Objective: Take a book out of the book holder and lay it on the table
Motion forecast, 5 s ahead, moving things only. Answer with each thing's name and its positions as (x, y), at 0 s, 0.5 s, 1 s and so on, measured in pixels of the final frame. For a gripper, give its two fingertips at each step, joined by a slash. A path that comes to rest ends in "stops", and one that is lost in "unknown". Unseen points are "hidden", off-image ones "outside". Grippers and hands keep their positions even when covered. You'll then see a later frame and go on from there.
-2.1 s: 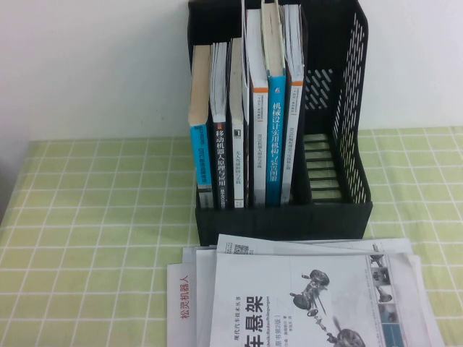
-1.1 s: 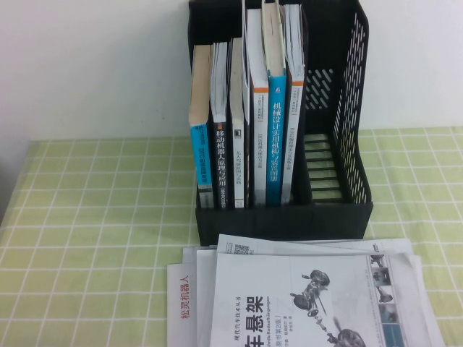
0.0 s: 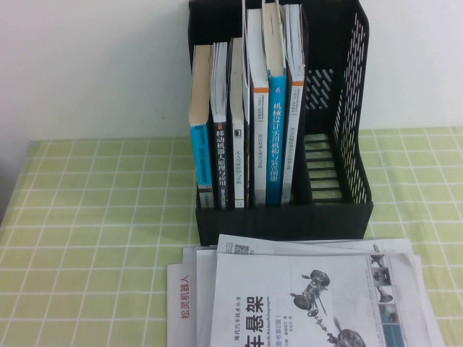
robot's left gripper: outside outside outside outside outside outside (54, 197)/(54, 197) (129, 92)/(129, 92) (305, 34)/(305, 34) (333, 71)/(333, 71) (319, 62)/(319, 62)
robot's right gripper: outside outside outside outside outside outside outside (444, 212)/(444, 212) outside (397, 148)/(397, 148) outside

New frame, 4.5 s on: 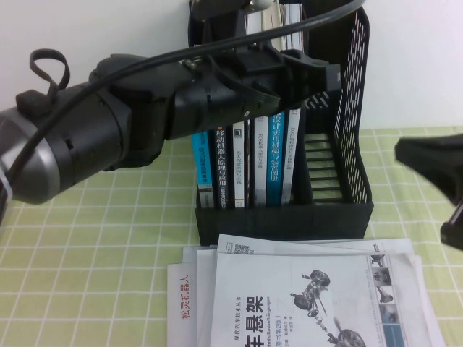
white ROS2 book with orange trim: (292, 106) (292, 106) (292, 106) (292, 106) (296, 105) (299, 103) (302, 100) (345, 59) (355, 59) (330, 167) (323, 228)
robot's left gripper: (333, 71)/(333, 71) (319, 62)/(319, 62) (318, 77)/(318, 77) (309, 76)/(309, 76) (308, 76)/(308, 76) (313, 79)/(313, 79) (326, 39)/(326, 39) outside outside (98, 79)/(98, 79) (163, 260)/(163, 260)
robot's right gripper: (397, 148)/(397, 148) outside (395, 107)/(395, 107) (304, 125)/(321, 114) (285, 111)/(305, 99) (290, 127)/(297, 124) (290, 118)/(297, 114) outside outside (315, 143)/(319, 127) (294, 200)/(295, 189)

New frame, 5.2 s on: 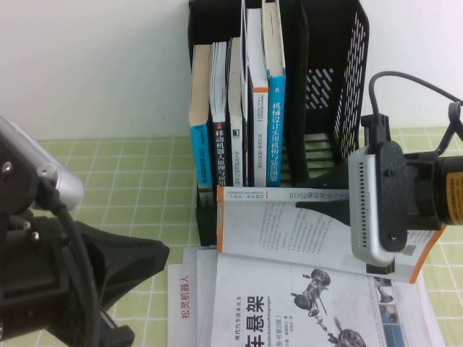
white ROS2 book with orange trim: (326, 233) (333, 215) (327, 202) (320, 225) (321, 270) (320, 296) stops
robot's left gripper: (166, 257)/(166, 257) (167, 237)/(167, 237) (171, 237)/(171, 237) (175, 239)/(175, 239) (177, 250)/(177, 250) (182, 284)/(182, 284) (104, 159)/(104, 159) outside (40, 263)/(40, 263) (72, 291)/(72, 291) (72, 291)/(72, 291)
robot's right gripper: (296, 199)/(296, 187) (303, 182)/(302, 171) (299, 175)/(299, 164) (291, 220)/(290, 209) (288, 231)/(288, 213) (278, 254)/(279, 219) outside outside outside outside outside

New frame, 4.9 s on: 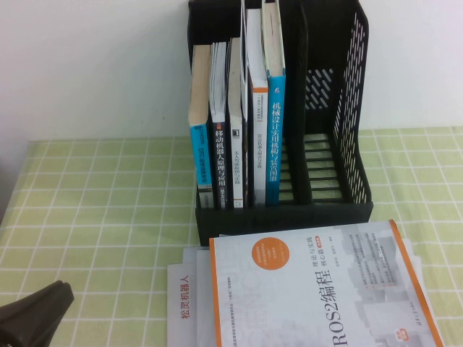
robot's left gripper: (72, 290)/(72, 291) (23, 310)/(23, 310) outside outside stops

